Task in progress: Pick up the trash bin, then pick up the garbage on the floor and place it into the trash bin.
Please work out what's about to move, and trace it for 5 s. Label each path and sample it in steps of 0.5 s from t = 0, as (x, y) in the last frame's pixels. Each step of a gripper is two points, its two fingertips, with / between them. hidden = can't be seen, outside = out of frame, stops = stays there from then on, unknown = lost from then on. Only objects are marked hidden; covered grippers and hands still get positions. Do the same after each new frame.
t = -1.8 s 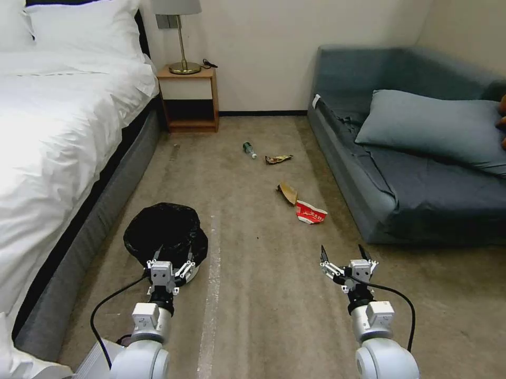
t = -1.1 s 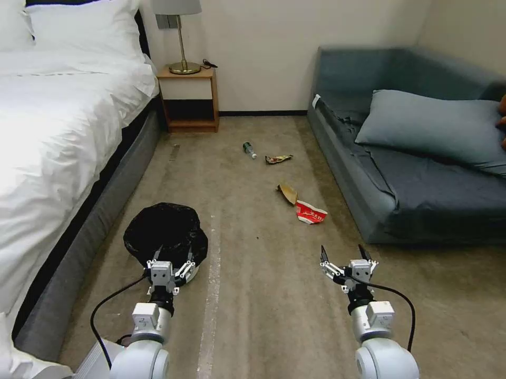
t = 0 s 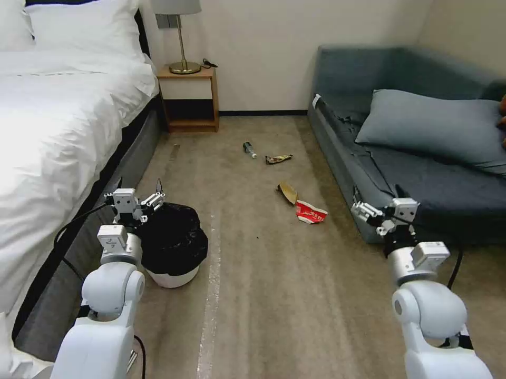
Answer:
white trash bin with black liner: (166, 244) (166, 244) (166, 244) (166, 244) (166, 244) (166, 244) (167, 244) (167, 243) (165, 237) (163, 231) (161, 227)
red and white wrapper: (311, 212) (311, 212) (311, 212) (311, 212) (311, 212) (311, 212) (311, 212) (311, 213) (311, 216) (311, 218) (312, 223)
robot's left gripper: (121, 183)/(160, 183) (116, 207)/(155, 203) (100, 226)/(136, 212) (107, 239)/(135, 218) (113, 256)/(139, 235) (126, 255)/(146, 239) (132, 253)/(138, 247) (133, 250)/(135, 249) (119, 226)/(121, 225) (116, 218)/(118, 217) (116, 217)/(118, 216)
robot's right gripper: (397, 186)/(355, 187) (389, 201)/(350, 201) (385, 204)/(346, 205) (382, 206)/(343, 208) (378, 206)/(340, 208) (379, 206)/(339, 208) (376, 206)/(337, 209) (374, 206)/(334, 209) (375, 197)/(335, 198) (366, 208)/(329, 210) (364, 209)/(327, 212)

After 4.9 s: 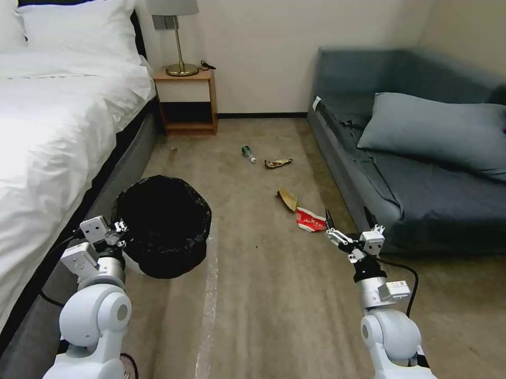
white trash bin with black liner: (161, 227) (161, 226) (162, 226) (163, 229) (163, 229) (162, 231) (161, 233) (159, 233) (162, 232) (170, 234) (173, 242)
red and white wrapper: (311, 220) (314, 232) (318, 245) (322, 259) (326, 274) (329, 287) (332, 300) (334, 309) stops
brown paper scrap: (288, 200) (290, 209) (292, 219) (294, 231) (296, 242) (298, 253) (299, 264) (300, 270) stops
gold snack wrapper: (277, 163) (279, 169) (280, 176) (282, 183) (283, 191) (284, 198) (284, 204) (285, 208) stops
small plastic bottle with green label: (248, 154) (249, 159) (249, 166) (249, 172) (249, 179) (249, 186) (248, 191) (249, 195) stops
robot's left gripper: (116, 217)/(118, 217) (115, 217)/(118, 216) (117, 217)/(120, 216) (117, 218)/(119, 217) (117, 219)/(120, 218) (118, 222)/(120, 221) (116, 223)/(118, 222) (115, 223)/(117, 222) (114, 224)/(116, 223) (125, 219)/(127, 218) (130, 231)/(132, 230)
robot's right gripper: (364, 209)/(327, 212) (361, 213)/(325, 216) (359, 215)/(323, 220) (357, 219)/(322, 224) (356, 221)/(320, 227) (356, 225)/(321, 231) (357, 226)/(322, 232) (364, 230)/(329, 234) (347, 249)/(320, 265) (347, 284)/(325, 300) (358, 290)/(340, 308)

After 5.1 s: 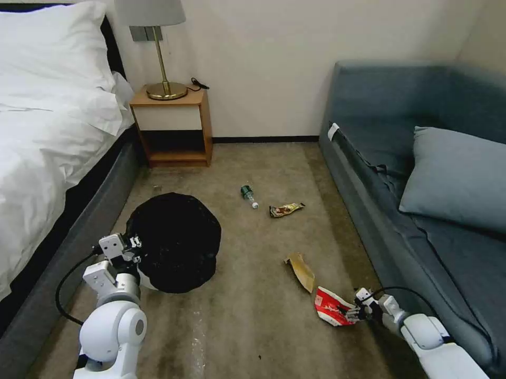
white trash bin with black liner: (173, 243) (174, 245) (178, 247) (181, 248) (183, 248) stops
red and white wrapper: (335, 309) (335, 310) (337, 306) (317, 274) (251, 220) (198, 212) (195, 230) (192, 248) (190, 260) stops
robot's left gripper: (130, 232)/(133, 231) (131, 233)/(133, 232) (137, 234)/(139, 233) (139, 239)/(141, 238) (143, 235)/(146, 234) (148, 236)/(150, 236) (151, 236)/(153, 235) (151, 232)/(153, 231) (148, 231)/(150, 230) (145, 235)/(147, 235) (143, 234)/(145, 233)
robot's right gripper: (356, 290)/(339, 308) (346, 300)/(333, 314) (347, 306)/(343, 311) (327, 278)/(327, 278) (242, 213)/(242, 213) (197, 226)/(197, 226) (198, 227)/(188, 237) (242, 185)/(216, 202) (291, 220)/(270, 233) (305, 245)/(287, 258) (306, 254)/(292, 265)

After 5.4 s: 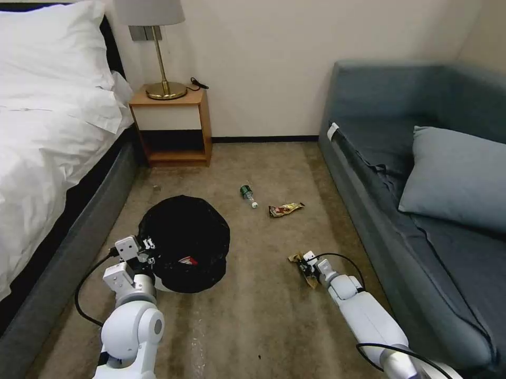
white trash bin with black liner: (184, 244) (183, 246) (186, 247) (187, 245) (189, 245) (190, 242) (190, 239) stops
brown paper scrap: (305, 269) (309, 265) (277, 196) (206, 200) (198, 220) (195, 233) (193, 247) stops
gold snack wrapper: (285, 210) (285, 210) (285, 210) (285, 210) (285, 210) (285, 210) (285, 210) (285, 210) (286, 214) (287, 224) (289, 238)
small plastic bottle with green label: (249, 197) (249, 197) (249, 197) (249, 197) (249, 197) (249, 197) (249, 197) (249, 197) (249, 200) (248, 209) (249, 221)
robot's left gripper: (143, 234)/(145, 233) (142, 235)/(144, 234) (145, 237)/(147, 236) (147, 235)/(149, 234) (148, 232)/(150, 231) (150, 230)/(152, 229) (149, 226)/(151, 225) (155, 221)/(157, 220) stops
robot's right gripper: (304, 256)/(298, 261) (304, 255)/(304, 255) (278, 190)/(277, 190) (204, 190)/(204, 190) (195, 232)/(192, 234) (211, 195)/(190, 206) (274, 180)/(244, 188) (316, 206)/(287, 209) (312, 208)/(284, 211) stops

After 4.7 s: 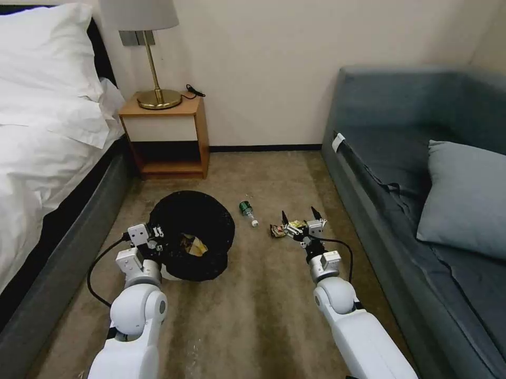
gold snack wrapper: (288, 229) (290, 244) (292, 260) (296, 276) (298, 285) (298, 285) (297, 284) (296, 283) (294, 281) (293, 280) (289, 273)
small plastic bottle with green label: (248, 213) (249, 227) (249, 240) (250, 254) (250, 263) stops
robot's left gripper: (153, 222)/(155, 221) (151, 224)/(153, 223) (149, 222)/(151, 221) (150, 223)/(153, 222) (148, 226)/(150, 225) stops
robot's right gripper: (311, 209)/(283, 213) (311, 211)/(282, 216) (310, 214)/(281, 219) (312, 215)/(284, 221) (300, 237)/(282, 257) (302, 259)/(297, 285) (304, 265)/(304, 290) (308, 270)/(306, 295) (306, 268)/(301, 291) (305, 268)/(300, 291) (300, 267)/(296, 282)

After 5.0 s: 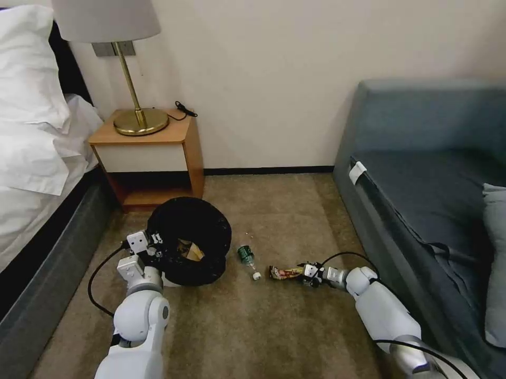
gold snack wrapper: (289, 273) (291, 267) (292, 265) (282, 219) (206, 172) (185, 226) (195, 238) (187, 231) (183, 232) stops
robot's right gripper: (300, 267)/(296, 282) (298, 272)/(298, 274) (299, 272)/(299, 273) (286, 228)/(286, 228) (220, 185)/(220, 185) (189, 236)/(187, 237) (211, 197)/(195, 209) (271, 216)/(247, 222) (255, 245)/(233, 252) (265, 253)/(244, 262) (263, 260)/(242, 270)

